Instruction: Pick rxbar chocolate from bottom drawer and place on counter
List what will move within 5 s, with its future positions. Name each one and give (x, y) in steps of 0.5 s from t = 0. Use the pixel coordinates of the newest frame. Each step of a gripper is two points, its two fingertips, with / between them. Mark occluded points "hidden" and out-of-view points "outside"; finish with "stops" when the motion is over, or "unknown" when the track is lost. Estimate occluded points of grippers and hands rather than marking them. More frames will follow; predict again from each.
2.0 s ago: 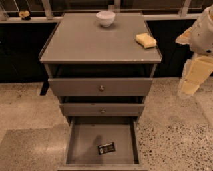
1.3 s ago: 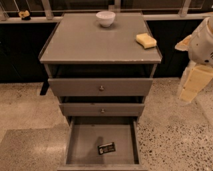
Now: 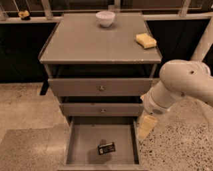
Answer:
robot gripper: (140, 138)/(141, 97) (134, 139)/(138, 100) (132, 139)/(137, 101) (127, 152)/(133, 115) (121, 164)/(127, 128) (116, 167)/(122, 133) (115, 165)/(122, 132) (116, 156)/(124, 126) (117, 149)/(126, 121) (119, 142)/(127, 116) (118, 142)/(127, 117)

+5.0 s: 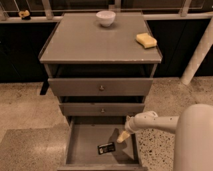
robot gripper: (118, 142)/(127, 117) (116, 147)/(125, 125) (115, 148)/(125, 128) (115, 150)/(123, 130) (111, 154)/(118, 135) (110, 155)/(118, 136) (107, 157)/(116, 137) (106, 157)/(116, 137) (104, 157)/(116, 137) (104, 158)/(116, 137) (104, 159)/(116, 138)

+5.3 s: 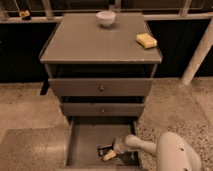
robot gripper: (104, 160)/(116, 138) (104, 163)/(116, 141) (104, 166)/(115, 144) (103, 165)/(114, 143) (102, 164)/(114, 142) (101, 163)/(113, 140) (100, 162)/(112, 140) (100, 163)/(112, 140) (100, 161)/(112, 140) stops

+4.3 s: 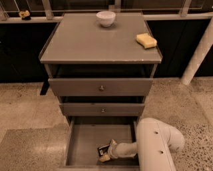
black rxbar chocolate bar: (106, 150) (106, 150) (106, 149) (105, 149) (104, 146) (104, 141) (104, 139) (103, 137) (104, 129) (106, 130) (109, 130)
robot gripper: (100, 161)/(112, 140) (100, 161)/(112, 140) (101, 157)/(110, 141) (102, 153)/(109, 142) (102, 149)/(109, 140) (101, 144)/(107, 134) (101, 142)/(107, 133) (101, 140)/(107, 131) (102, 133)/(108, 124) (104, 133)/(110, 124) (106, 134)/(112, 124)

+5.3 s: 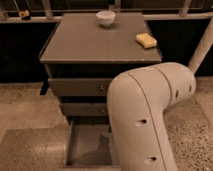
black rxbar chocolate bar: (116, 129) hidden (130, 127) (133, 127) (142, 127) (145, 128) (144, 128) (137, 118) (128, 107) (127, 107) (124, 106)
robot gripper: (113, 133)/(120, 123) (123, 133)/(129, 121) (127, 133)/(134, 121) (130, 132)/(137, 121) (139, 132)/(146, 121) (142, 134)/(149, 123) (141, 134)/(149, 122) (134, 123)/(141, 112) (125, 112)/(131, 101) (125, 112)/(130, 101) (121, 112)/(126, 100)

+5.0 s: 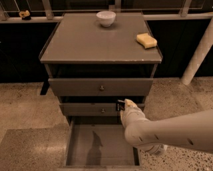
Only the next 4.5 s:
black rxbar chocolate bar: (124, 106) (114, 94) (109, 86) (106, 77) (104, 63) (102, 56) (101, 50) (101, 37) (104, 35) (105, 36)
robot gripper: (121, 112)/(126, 100) (113, 101)/(116, 88) (108, 93)/(111, 79) (106, 84)/(109, 70) (104, 70)/(108, 56) (102, 64)/(106, 49) (101, 57)/(104, 42) (101, 44)/(104, 29) (103, 42)/(107, 28) (104, 42)/(106, 27)

